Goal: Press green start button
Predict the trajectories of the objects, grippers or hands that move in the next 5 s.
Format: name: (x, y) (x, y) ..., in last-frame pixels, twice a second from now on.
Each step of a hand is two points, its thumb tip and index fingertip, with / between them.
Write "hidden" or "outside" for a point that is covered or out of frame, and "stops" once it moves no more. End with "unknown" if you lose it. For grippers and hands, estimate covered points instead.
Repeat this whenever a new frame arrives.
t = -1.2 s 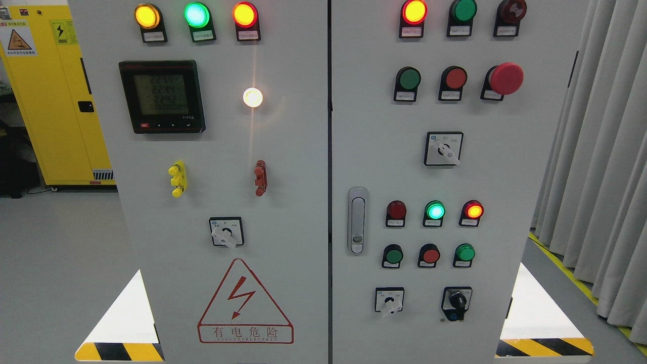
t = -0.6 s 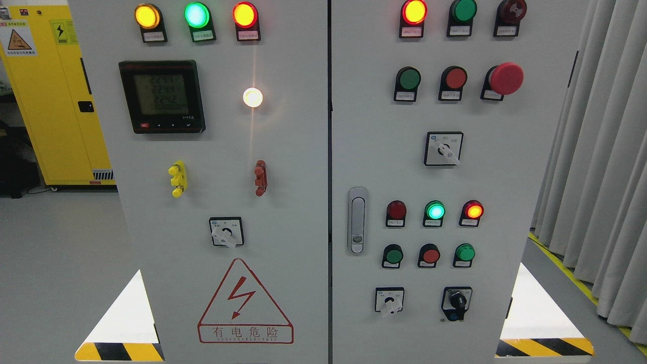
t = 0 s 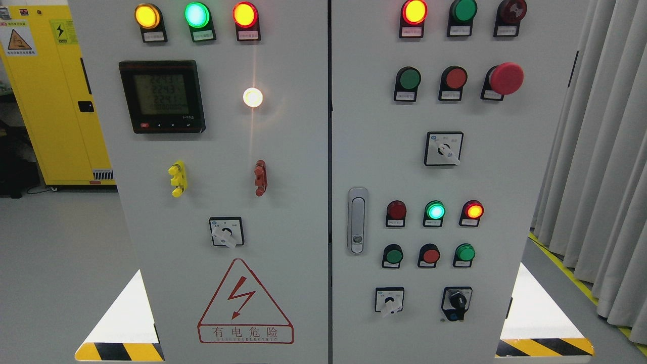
robot hand: outside outside outside outside outside outside (404, 363)/(399, 314) (405, 348)/(402, 285) (401, 334)/(397, 268) (399, 328)/(397, 264) (398, 323)/(399, 262)

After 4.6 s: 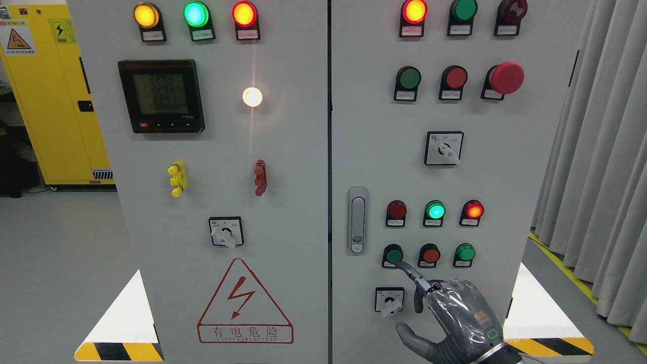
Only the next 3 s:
robot hand: (398, 327)/(397, 264) (398, 322)/(399, 261) (399, 322)/(400, 261) (399, 322)/(400, 261) (399, 324)/(401, 262) (397, 326)/(404, 274) (396, 322)/(409, 291)

